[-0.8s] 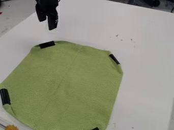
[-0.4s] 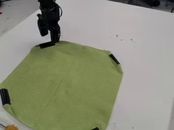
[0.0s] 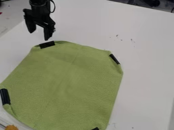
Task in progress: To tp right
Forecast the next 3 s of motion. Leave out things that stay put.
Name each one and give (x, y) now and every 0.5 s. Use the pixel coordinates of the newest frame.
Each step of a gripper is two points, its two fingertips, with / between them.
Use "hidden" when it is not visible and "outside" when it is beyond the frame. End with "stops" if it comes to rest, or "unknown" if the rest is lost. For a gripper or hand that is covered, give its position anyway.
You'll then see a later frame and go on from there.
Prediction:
green cloth with black tape: (66, 86) (66, 86) (66, 86) (66, 86) (64, 86) (69, 84) (76, 79)
black robot gripper: (32, 33)/(47, 40) (12, 70)/(31, 72) (0, 94)/(14, 93) (0, 92)/(12, 91) (3, 87)/(10, 87) (24, 74)/(28, 75) (54, 62)/(58, 62)

